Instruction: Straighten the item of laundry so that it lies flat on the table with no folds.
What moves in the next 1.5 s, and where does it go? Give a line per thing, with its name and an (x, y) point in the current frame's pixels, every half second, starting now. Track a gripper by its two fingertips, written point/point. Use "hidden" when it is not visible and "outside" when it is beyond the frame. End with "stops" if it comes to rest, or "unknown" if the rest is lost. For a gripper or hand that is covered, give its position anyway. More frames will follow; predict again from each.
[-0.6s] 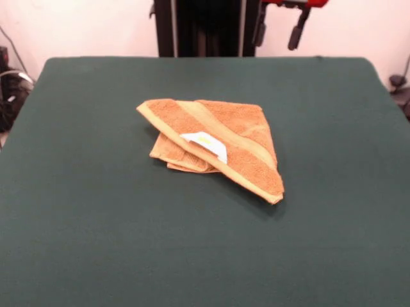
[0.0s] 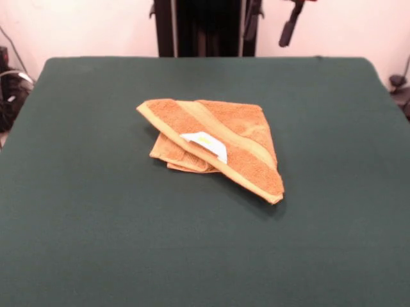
gripper: (280, 44)/(253, 39) outside outside outside

